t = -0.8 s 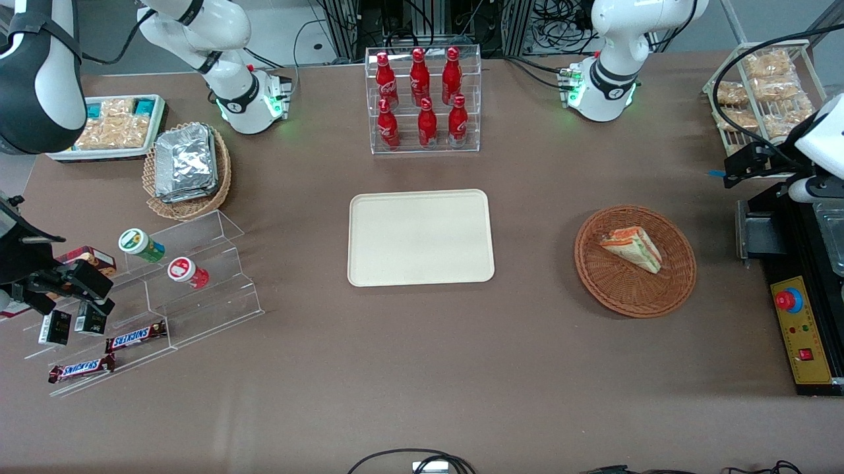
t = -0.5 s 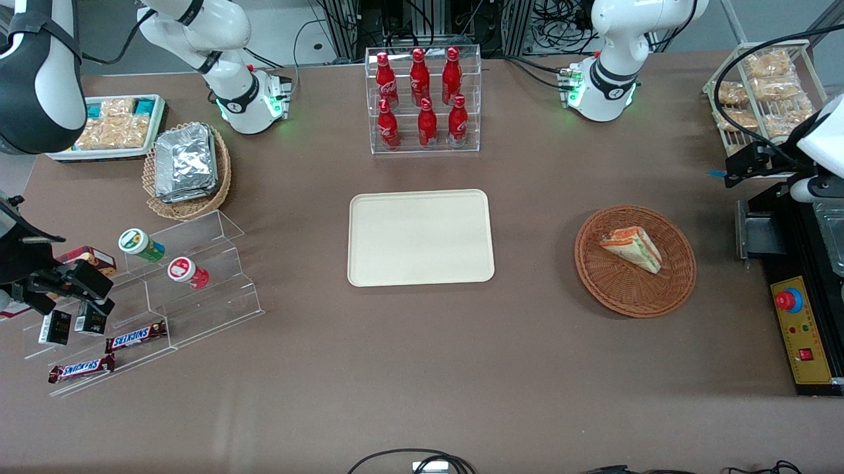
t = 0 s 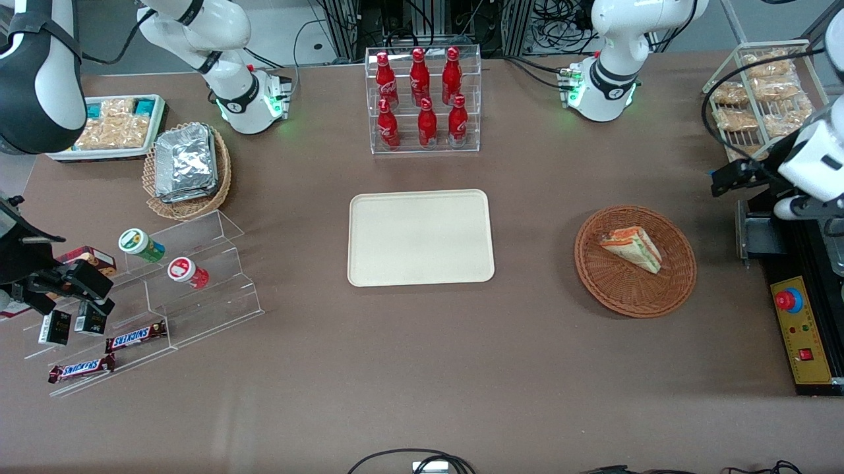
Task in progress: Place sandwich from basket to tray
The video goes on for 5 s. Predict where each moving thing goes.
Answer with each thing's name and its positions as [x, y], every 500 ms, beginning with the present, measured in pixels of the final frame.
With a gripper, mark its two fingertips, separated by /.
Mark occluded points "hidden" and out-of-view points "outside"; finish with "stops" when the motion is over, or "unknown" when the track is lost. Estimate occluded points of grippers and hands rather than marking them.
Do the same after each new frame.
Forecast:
wrapped triangular sandwich: [633, 248] [633, 248] [633, 248] [633, 248] [633, 247] [634, 247] [638, 245] [636, 245] [604, 248] [555, 243] [513, 233]
gripper: [715, 192]/[768, 190] [677, 221]/[718, 207] [658, 236]/[688, 214] [644, 254]/[665, 226] [628, 253]/[646, 226] [627, 250]/[640, 230] [635, 242]/[642, 233] [637, 238]/[643, 234] [601, 235]/[607, 232] [548, 221]/[554, 219] [509, 210]/[515, 210]

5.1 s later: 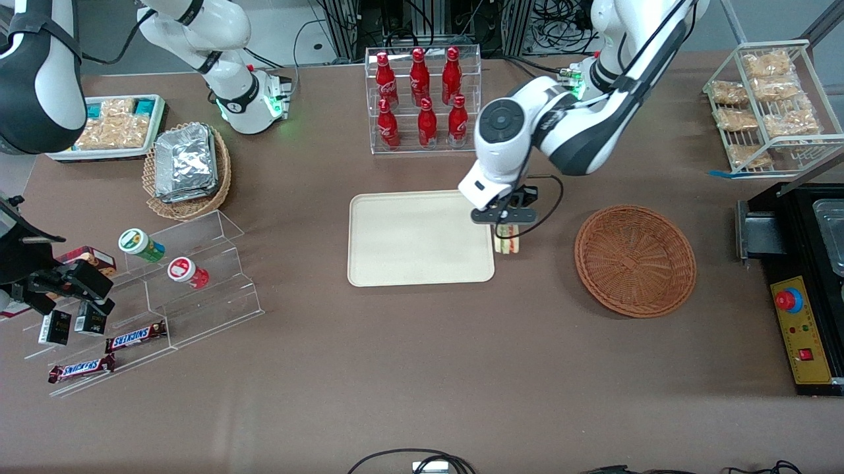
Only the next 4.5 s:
wrapped triangular sandwich: [506, 232] [470, 228] [468, 226] [466, 224] stops
gripper: [504, 209]/[510, 209] [470, 206]/[476, 207] [459, 205]/[464, 206] [460, 209]/[468, 209] [448, 210]/[477, 211] [451, 231]/[487, 227] [521, 278]/[559, 261] [553, 282]/[591, 260] [571, 278]/[611, 258] [645, 255]/[692, 240]

